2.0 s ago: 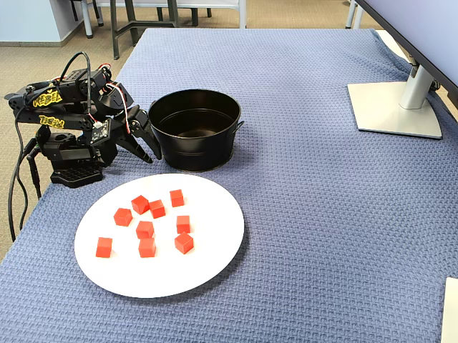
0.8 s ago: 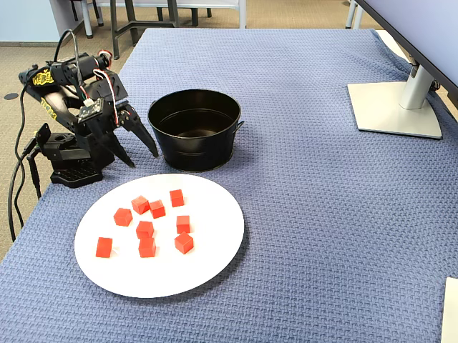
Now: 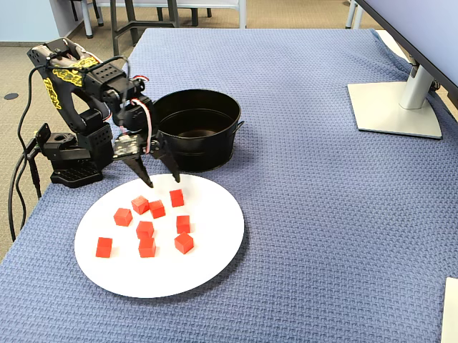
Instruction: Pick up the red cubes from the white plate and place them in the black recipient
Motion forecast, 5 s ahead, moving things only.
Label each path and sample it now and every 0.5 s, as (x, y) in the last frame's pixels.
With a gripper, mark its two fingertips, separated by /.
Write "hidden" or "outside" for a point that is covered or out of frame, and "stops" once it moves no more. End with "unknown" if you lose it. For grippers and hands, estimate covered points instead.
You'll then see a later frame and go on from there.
red cube: (177, 198) (177, 198) (177, 198) (176, 198) (175, 195) (177, 114) (200, 129) stops
gripper: (156, 190)/(170, 186) (162, 188)/(178, 184) (170, 196)/(184, 191) (173, 203)/(186, 199) (173, 199)/(175, 198) (177, 118)/(179, 117) (184, 118)/(206, 105) (152, 199)/(179, 190) (144, 212)/(166, 201) (148, 222)/(166, 214) (148, 222)/(160, 217)

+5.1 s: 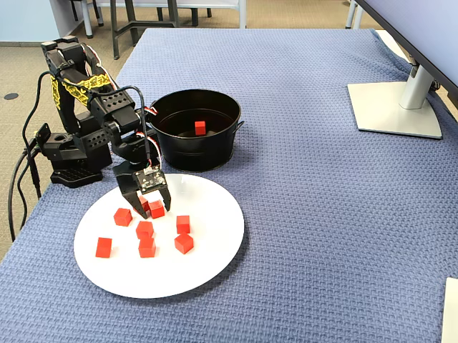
red cube: (157, 209) (172, 175) (187, 141) (205, 128) (213, 134) stops
red cube: (145, 230) (145, 230) (145, 230) (145, 230) (145, 230) (145, 230) (143, 230) (140, 230) (153, 208) (175, 172) (198, 135)
gripper: (150, 220)/(160, 216) (155, 213)/(158, 212) (181, 122)/(184, 121) (188, 115)/(214, 103) (154, 206)/(179, 202) (135, 218)/(156, 218) (134, 226)/(152, 227) (135, 237)/(147, 237) (144, 212)/(147, 212) (184, 115)/(190, 112) (175, 159)/(200, 149)

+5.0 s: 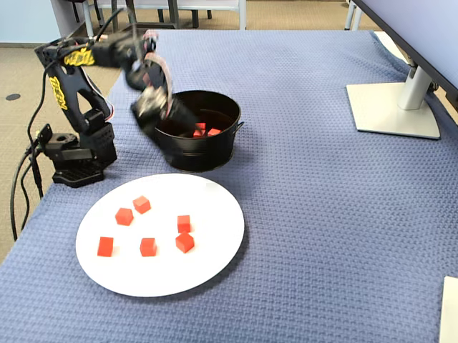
red cube: (147, 247) (147, 247) (147, 247) (146, 247) (143, 247) (165, 169) hidden hidden hidden hidden hidden
gripper: (175, 159)/(200, 149) (134, 224)/(157, 219) (127, 252)/(146, 251) (135, 256)/(150, 256) (142, 253)/(145, 253) (163, 179)/(166, 178) (179, 99)/(200, 86) (169, 178)/(192, 170) (170, 215)/(192, 212) (175, 227)/(192, 226) (174, 228)/(190, 227)

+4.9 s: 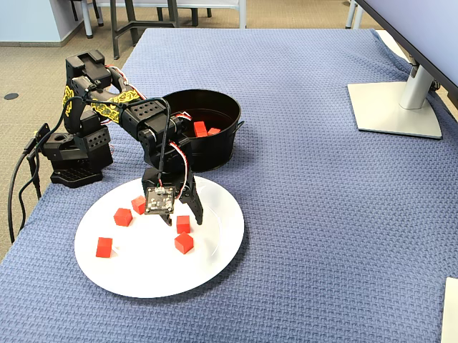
red cube: (184, 243) (184, 243) (184, 243) (184, 243) (184, 243) (184, 243) (184, 243) (184, 243) (184, 243) (181, 233) (176, 217)
gripper: (174, 228)/(191, 227) (174, 227)/(188, 225) (174, 224)/(177, 223) (192, 140)/(194, 139) (196, 112)/(224, 96) (170, 187)/(206, 177) (167, 232)/(199, 220) (173, 243)/(199, 229) (170, 251)/(194, 236) (176, 259)/(195, 247) (180, 248)/(183, 247)

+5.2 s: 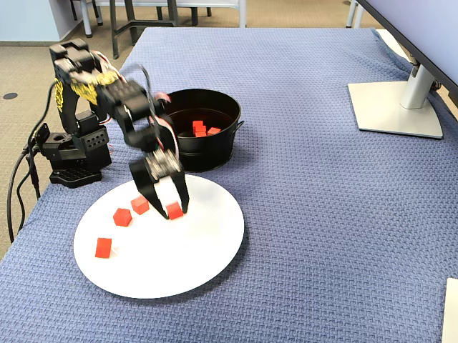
red cube: (175, 211) (191, 123) (179, 132) (177, 139) stops
red cube: (104, 247) (104, 247) (104, 247) (104, 247) (104, 247) (104, 247) (104, 247) (104, 247) (104, 247) (112, 236) (122, 223)
gripper: (174, 223)/(176, 222) (196, 126)/(199, 124) (190, 113)/(221, 90) (150, 186)/(184, 173) (100, 216)/(129, 215) (83, 215)/(111, 214) (91, 225)/(116, 224) (95, 229)/(118, 229) (92, 242)/(111, 242) (92, 248)/(95, 248) (108, 235)/(111, 235)

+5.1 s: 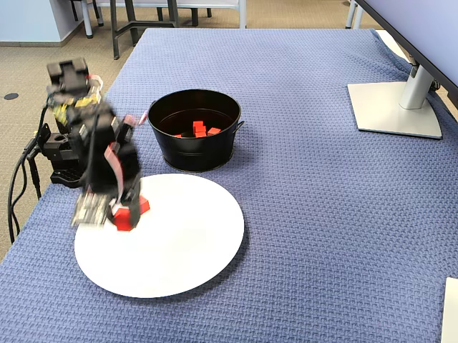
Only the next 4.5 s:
red cube: (124, 220) (169, 155) (196, 116) hidden hidden hidden hidden hidden hidden hidden
red cube: (123, 217) (123, 217) (123, 217) (123, 217) (123, 217) (123, 217) (122, 217) (123, 207) (154, 161) (189, 141)
gripper: (118, 226)/(121, 226) (185, 151)/(188, 151) (190, 120)/(215, 107) (148, 190)/(167, 187) (116, 199)/(139, 197) (108, 215)/(128, 215) (110, 218)/(126, 220) (112, 221)/(114, 222) (143, 173)/(146, 173) (185, 110)/(199, 102)

